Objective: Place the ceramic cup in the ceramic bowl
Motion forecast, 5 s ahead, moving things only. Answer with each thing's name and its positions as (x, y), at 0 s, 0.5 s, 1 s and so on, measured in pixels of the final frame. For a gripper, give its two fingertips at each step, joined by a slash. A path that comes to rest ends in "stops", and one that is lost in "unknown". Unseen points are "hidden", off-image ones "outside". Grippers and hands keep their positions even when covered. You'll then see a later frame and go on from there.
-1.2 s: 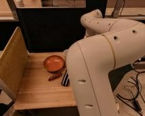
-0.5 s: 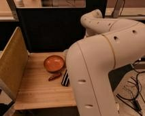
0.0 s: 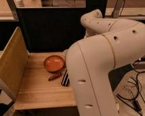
white ceramic cup: (68, 55) hidden hidden hidden hidden hidden (68, 55) (67, 52) (64, 46) hidden hidden
robot's right gripper: (85, 45)/(100, 43) (77, 45)/(91, 41) (71, 48)/(84, 43) (69, 52)/(81, 46) (68, 53)/(80, 48) (67, 56)/(79, 52) (70, 58)/(76, 56) (71, 53)/(72, 52) (69, 44)/(70, 44) (63, 49)/(64, 49) (56, 57)/(57, 56)

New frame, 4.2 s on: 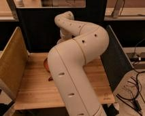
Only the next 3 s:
robot's right gripper: (67, 45)/(68, 44) (61, 53)/(61, 52) (53, 59)/(54, 58) (53, 57)/(53, 57) (53, 58)/(55, 56) (50, 60)/(58, 53) (49, 61)/(59, 53)

